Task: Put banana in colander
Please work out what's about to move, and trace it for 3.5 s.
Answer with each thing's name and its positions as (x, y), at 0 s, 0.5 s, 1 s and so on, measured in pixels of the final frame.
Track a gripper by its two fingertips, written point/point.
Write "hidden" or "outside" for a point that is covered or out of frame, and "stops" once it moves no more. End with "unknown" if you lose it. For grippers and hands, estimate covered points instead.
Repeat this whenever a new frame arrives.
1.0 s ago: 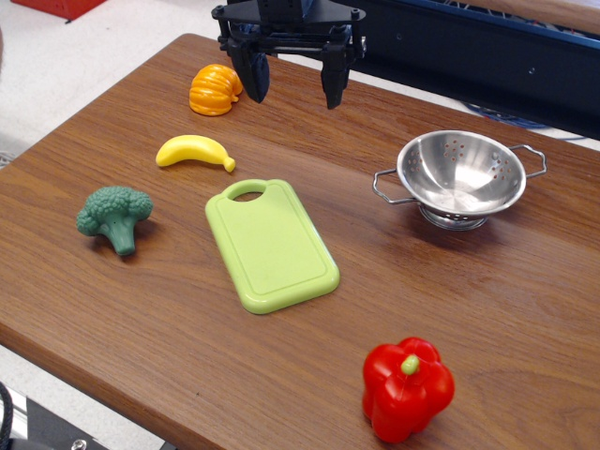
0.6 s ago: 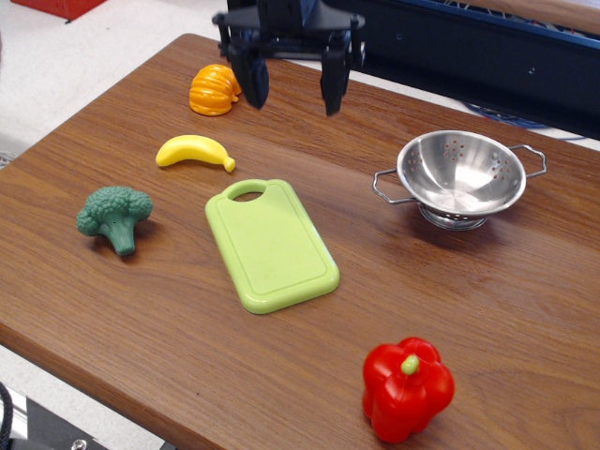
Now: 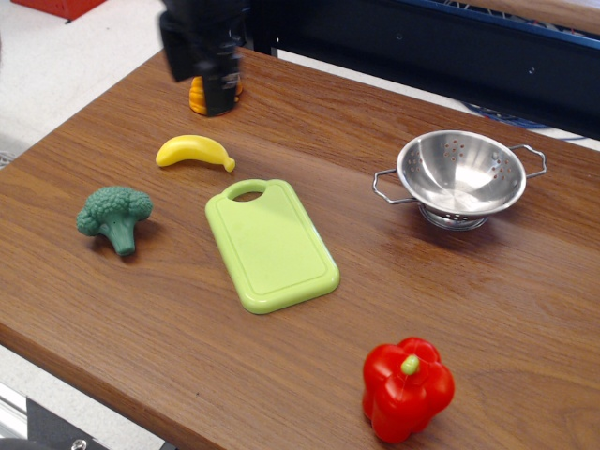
yellow toy banana: (195, 152) (195, 152) (195, 152) (205, 145) (266, 97) (375, 108) (467, 133) (454, 169)
black robot gripper: (181, 80)/(218, 114) (200, 107)/(190, 148) (199, 133)/(182, 174) (204, 143)/(197, 158) (266, 97)/(262, 112) (373, 108)/(369, 124) (461, 134)/(460, 151) (452, 127)/(483, 166)

